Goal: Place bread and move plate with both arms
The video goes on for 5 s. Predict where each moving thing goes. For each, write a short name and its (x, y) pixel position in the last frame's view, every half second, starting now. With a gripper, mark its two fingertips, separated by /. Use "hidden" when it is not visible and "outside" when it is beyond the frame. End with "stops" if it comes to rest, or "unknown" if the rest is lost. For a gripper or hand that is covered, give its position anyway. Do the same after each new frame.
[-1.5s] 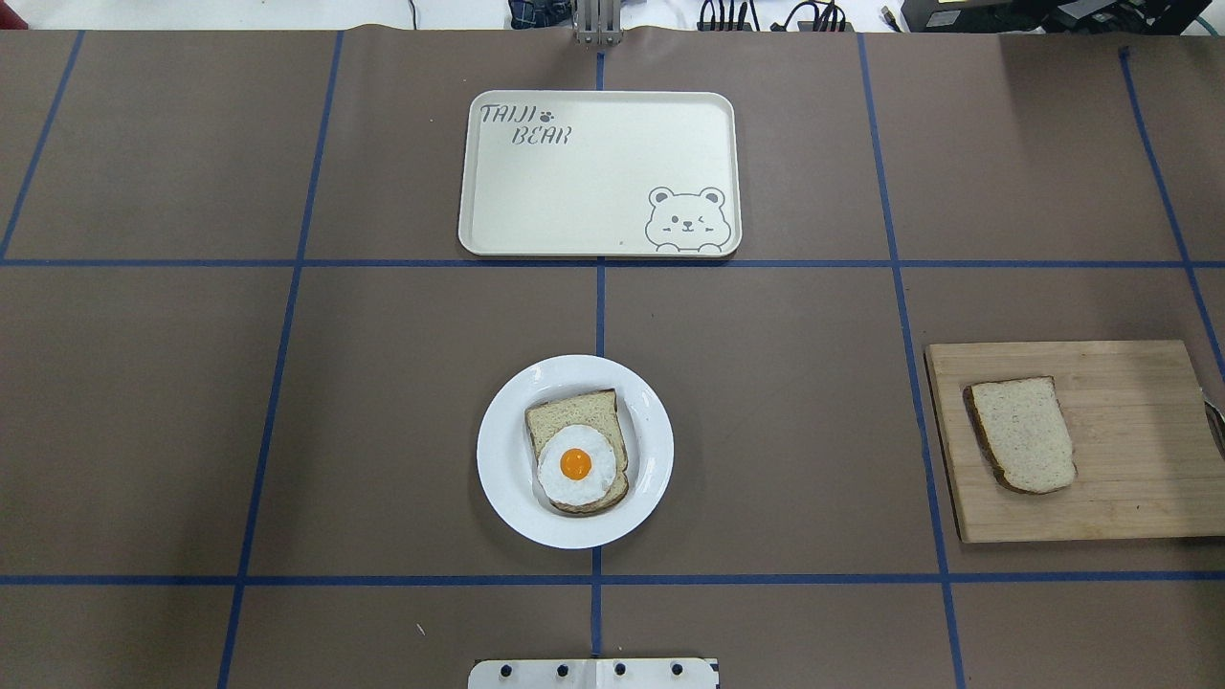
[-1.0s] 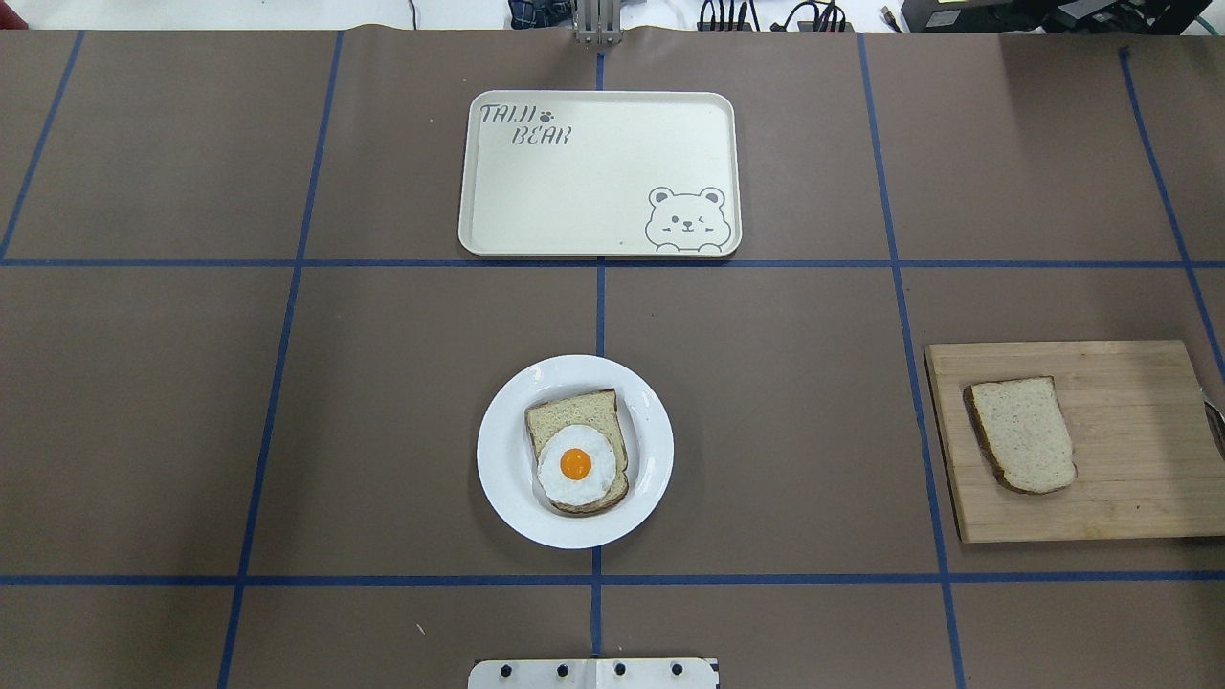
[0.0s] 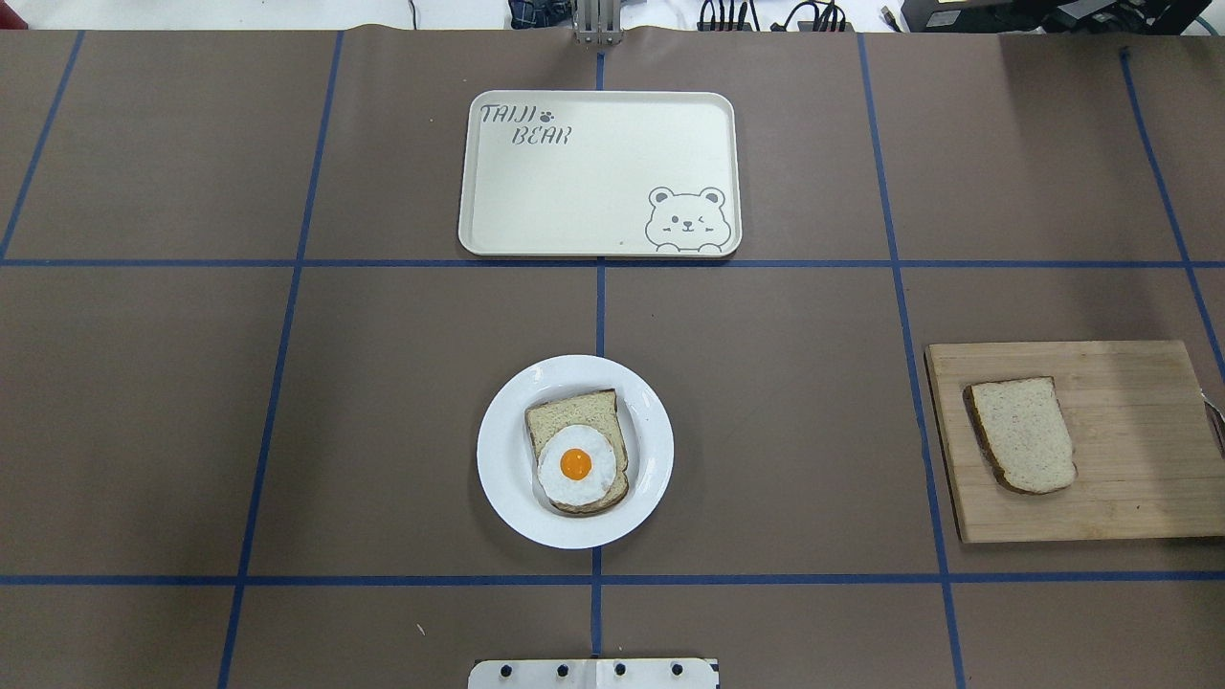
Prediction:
robot's right gripper: outside outside outside (1211, 262)/outside (1126, 340)/(1190, 345) (1059, 404)/(1124, 411) (1045, 431)/(1094, 434) (1049, 451)/(1090, 453) (1042, 465)/(1082, 465) (1039, 468)/(1078, 468) (1041, 472)/(1072, 472)

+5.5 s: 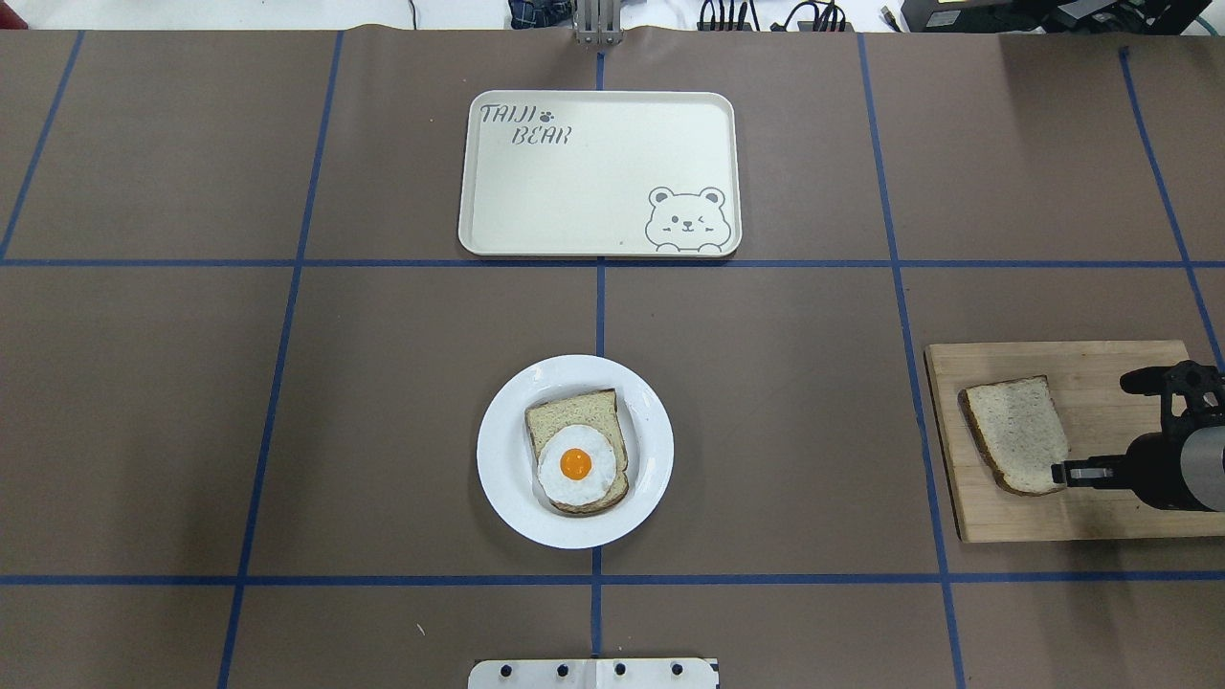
plain bread slice: (1016, 434) (1014, 436) (1017, 434) (1038, 418) (1026, 359) (925, 281) (743, 290) (606, 384) (572, 421) (567, 439) (580, 440)
robot's right gripper: (1051, 474)/(1060, 474) (1055, 473)/(1060, 473) (1069, 467)/(1072, 467) (1103, 446)/(1105, 446) (1103, 384)/(1104, 384) (980, 297)/(981, 298) (793, 304)/(794, 305) (642, 414)/(643, 414) (593, 462)/(595, 462) (615, 468)/(616, 468) (636, 448)/(663, 445)

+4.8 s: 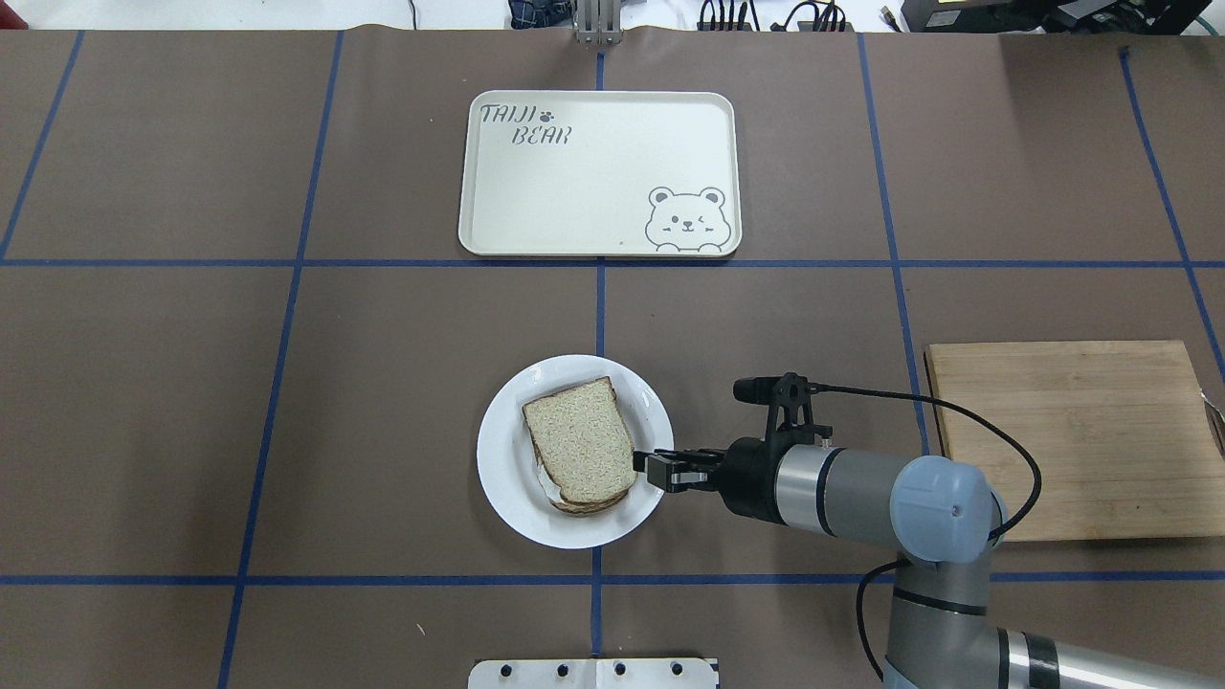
robot's left gripper: outside outside outside (26, 169)/(79, 180) (172, 228)/(221, 220) (287, 288)/(337, 277) (369, 379)/(420, 373) (432, 449)/(463, 444) (456, 470)/(474, 467) (496, 489)/(515, 487) (506, 493)/(520, 489)
robot's right gripper: (635, 461)/(646, 459) (663, 384)/(719, 385) (818, 252)/(886, 257) (1029, 207)/(1104, 193) outside outside stops

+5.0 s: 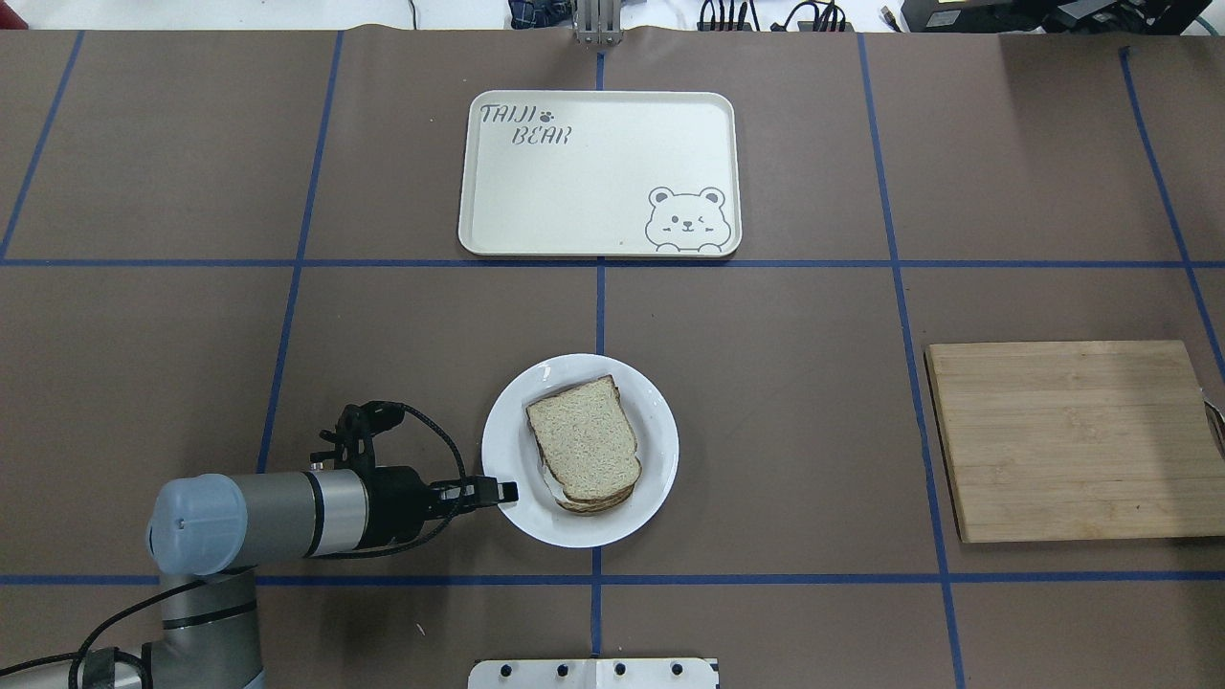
plain bread slice: (584, 440) (596, 473) (612, 471) (638, 438) (643, 337) (615, 222) (602, 150) (606, 129) (621, 137) stops
white round plate: (580, 450) (583, 452) (593, 448) (615, 424) (618, 334) (592, 225) (579, 159) (583, 138) (598, 145) (603, 157) (603, 157)
yellowish bread slice: (584, 450) (587, 453) (597, 452) (619, 428) (620, 334) (594, 225) (581, 159) (585, 138) (599, 145) (605, 155) (605, 155)
fried egg: (582, 465) (587, 470) (597, 471) (621, 445) (627, 351) (603, 238) (593, 169) (597, 146) (612, 154) (616, 165) (616, 165)
robot's left gripper: (506, 493)/(520, 489) (511, 493)/(515, 492) (523, 491)/(526, 490) (548, 473)/(549, 471) (565, 395)/(566, 392) (547, 284)/(548, 281) (545, 209)/(546, 206) (568, 192)/(569, 189) (584, 198)/(585, 195) (591, 223)/(599, 191) (591, 232)/(610, 171)

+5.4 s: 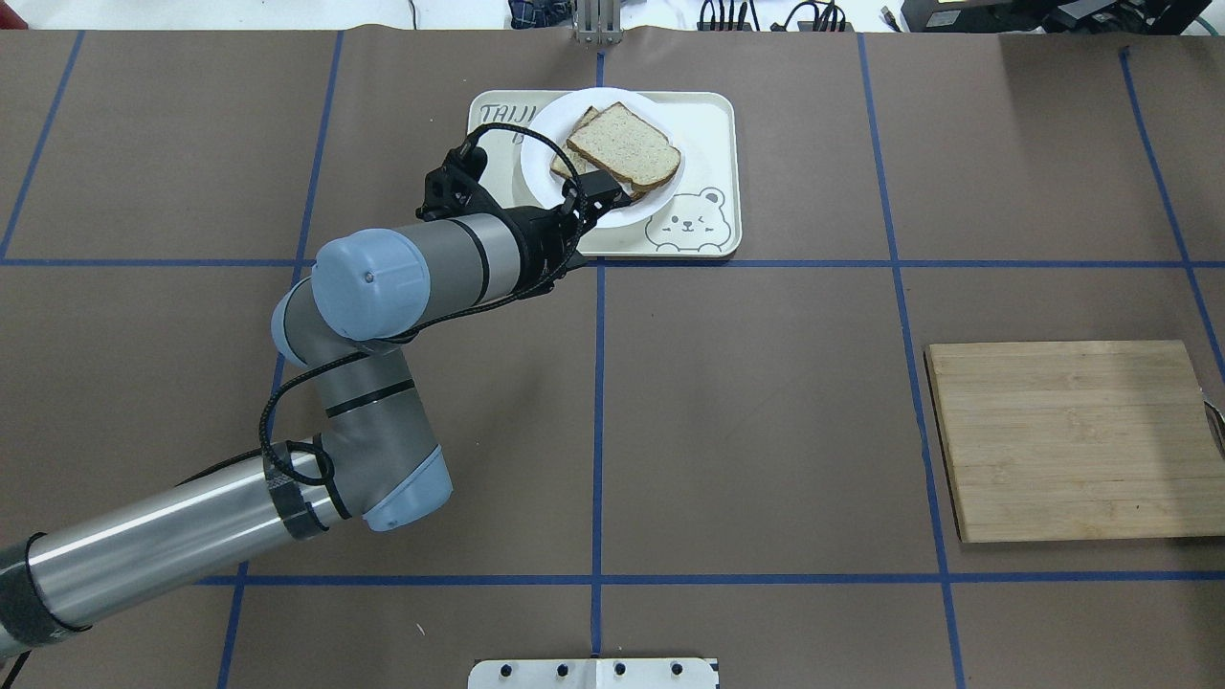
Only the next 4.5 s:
robot's left gripper: (582, 252)/(624, 197) (492, 281)/(566, 274) (339, 223)/(413, 253) (106, 154)/(182, 200) outside outside outside outside stops

